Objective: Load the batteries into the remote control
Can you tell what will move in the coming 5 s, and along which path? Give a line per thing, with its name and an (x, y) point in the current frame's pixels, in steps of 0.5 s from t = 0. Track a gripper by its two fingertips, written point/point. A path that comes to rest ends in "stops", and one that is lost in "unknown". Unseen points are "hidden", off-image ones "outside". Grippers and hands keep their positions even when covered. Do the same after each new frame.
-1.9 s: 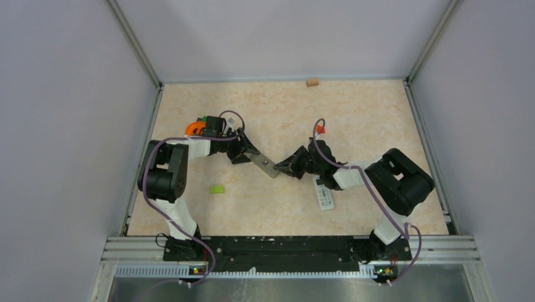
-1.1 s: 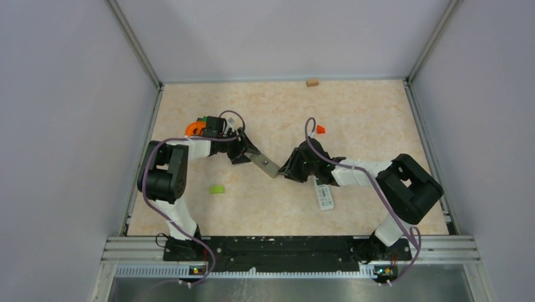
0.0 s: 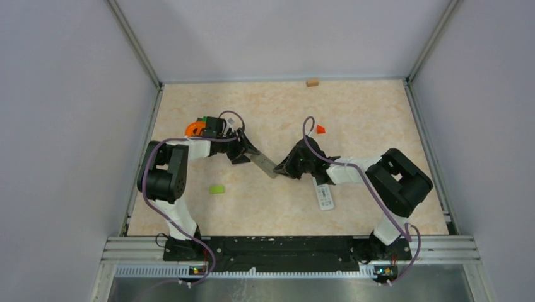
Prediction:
robot's left gripper: (251, 160)/(259, 153) (251, 160)/(258, 154) (247, 161)/(256, 154) (240, 172)/(252, 162) (250, 182)/(260, 173) (258, 182)/(265, 176) (261, 180)/(265, 175) (262, 179)/(266, 175) (262, 179)/(266, 175) (250, 177)/(264, 165) (241, 155)/(258, 142)
robot's right gripper: (275, 170)/(276, 171) (273, 166)/(274, 167) (271, 160)/(279, 162) (270, 167)/(284, 159) (273, 172)/(279, 168) (270, 169)/(274, 166) (270, 170)/(274, 167) (271, 170)/(274, 168) (271, 168)/(271, 168) (276, 166)/(276, 166) (286, 161)/(286, 161)

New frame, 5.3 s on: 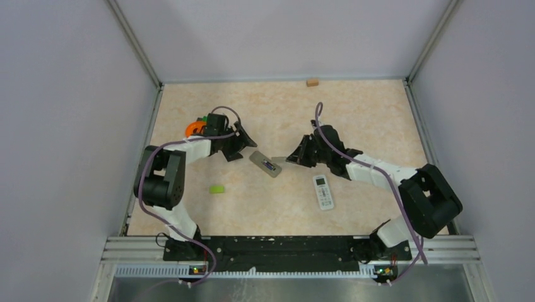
grey battery cover: (280, 159) (283, 157) (280, 163) (278, 167) stops
robot's left gripper: (244, 155)/(256, 145) (252, 163)/(258, 158) (241, 170)/(255, 160) (245, 173)/(254, 167) stops
robot's right gripper: (288, 159)/(288, 159) (291, 157)/(291, 157) (287, 159)/(287, 159) (285, 164)/(285, 164) (281, 164)/(281, 164) (282, 165)/(282, 165) (281, 168)/(281, 168) (281, 168)/(281, 168) (281, 168)/(283, 169) (280, 165)/(290, 168) (278, 167)/(291, 169)

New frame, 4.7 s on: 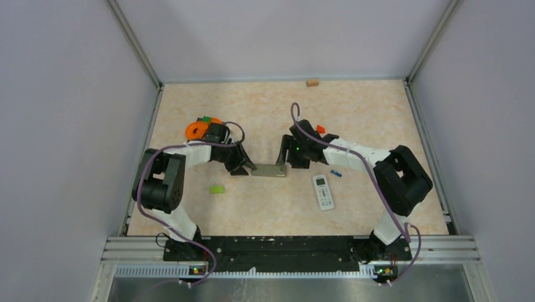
grey remote control: (269, 170) (269, 170) (269, 170) (269, 170) (269, 170) (272, 157) (274, 141) stops
grey battery cover: (276, 170) (276, 170) (276, 170) (276, 170) (276, 171) (277, 160) (278, 146) stops
white remote control: (324, 192) (324, 192) (324, 192) (324, 192) (324, 192) (324, 192) (324, 192) (324, 192) (318, 190) (302, 186) (271, 160)
robot's left gripper: (249, 173)/(255, 167) (249, 173)/(255, 167) (245, 171)/(254, 164) (214, 140)/(232, 127) (179, 130)/(198, 114) (179, 131)/(198, 115) (181, 131)/(200, 116) (198, 128)/(217, 117) (215, 135)/(231, 127) (217, 138)/(233, 131) (238, 142)/(247, 137)
robot's right gripper: (278, 164)/(291, 166) (278, 169)/(288, 170) (278, 166)/(291, 167) (266, 161)/(282, 149) (264, 176)/(272, 160) (263, 167)/(269, 159) (265, 136)/(278, 133) (278, 143)/(298, 139) (314, 195)/(337, 193) (316, 197)/(326, 196) (266, 167)/(272, 166)

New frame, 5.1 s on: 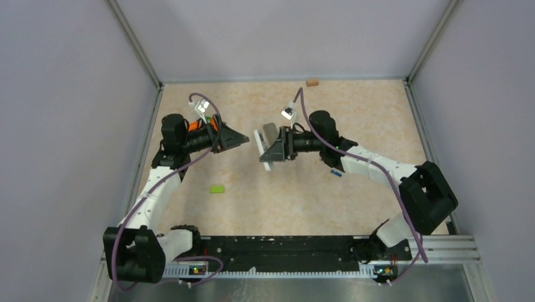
white remote control: (262, 150) (253, 142) (249, 145) (246, 147) (245, 147) (250, 146) (256, 154) (258, 158) (257, 159) (260, 164) (262, 170)
white battery cover: hidden hidden hidden hidden hidden (262, 151) (265, 157) (268, 161) (268, 162) (269, 166) (270, 170)
robot's left gripper: (240, 142)/(248, 137) (252, 138)/(252, 135) (253, 138)/(255, 135) (243, 142)/(248, 133) (242, 144)/(247, 134) (239, 128)/(249, 121) (246, 138)/(248, 138) (249, 148)/(250, 150) (251, 151)/(252, 152) (255, 160)/(258, 158) (259, 167)/(262, 165)
robot's right gripper: (261, 159)/(265, 157) (252, 152)/(251, 152) (247, 153)/(249, 153) (239, 152)/(253, 144) (244, 150)/(247, 148) (256, 138)/(257, 137) (261, 155)/(262, 153) (263, 158)/(263, 157) (261, 154)/(263, 152) (285, 143)/(292, 145) (275, 165)/(281, 167)

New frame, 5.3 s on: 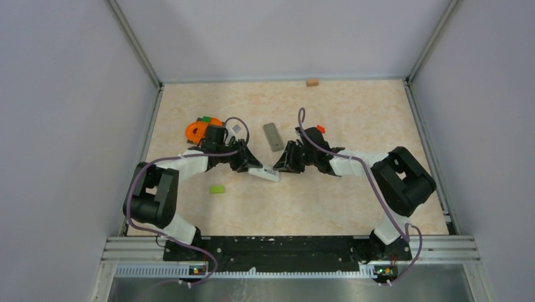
white remote control: (263, 173) (263, 173) (263, 173) (263, 173) (262, 173) (261, 172) (258, 171) (257, 172) (257, 173) (265, 168) (266, 158)
white battery cover: (270, 173) (270, 173) (270, 173) (270, 173) (269, 173) (268, 171) (267, 170) (278, 172) (289, 174) stops
robot's left gripper: (259, 168)/(262, 165) (259, 168)/(262, 166) (258, 168)/(262, 166) (258, 168)/(262, 166) (258, 168)/(261, 165) (255, 166)/(259, 164) (252, 165)/(256, 163) (252, 165)/(257, 163) (256, 167)/(259, 167) (264, 160)/(265, 162) (260, 138)/(266, 143)
robot's right gripper: (274, 168)/(278, 170) (272, 169)/(277, 171) (272, 169)/(276, 170) (273, 171)/(277, 173) (270, 171)/(274, 173) (269, 168)/(271, 170) (270, 163)/(273, 165) (286, 162)/(290, 164) (279, 165)/(289, 163) (263, 175)/(264, 171) (261, 163)/(262, 162)

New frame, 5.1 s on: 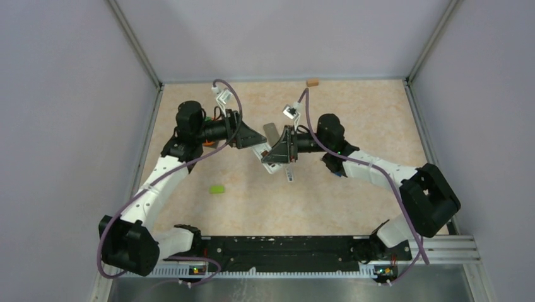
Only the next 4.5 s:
white remote control: (267, 156) (264, 145) (251, 139) (246, 139) (249, 139) stops
robot's left gripper: (260, 135)/(266, 138) (265, 124)/(266, 124) (247, 123)/(251, 122) (244, 124)/(248, 124) (248, 124)/(251, 124) (253, 124)/(256, 125) stops
robot's right gripper: (262, 159)/(262, 157) (261, 145)/(261, 144) (304, 129)/(314, 129) (326, 159)/(334, 158) (324, 159)/(330, 161) (320, 163)/(325, 169) (322, 161)/(326, 169) (325, 156)/(327, 163) (327, 157)/(329, 161) (332, 156)/(335, 161)

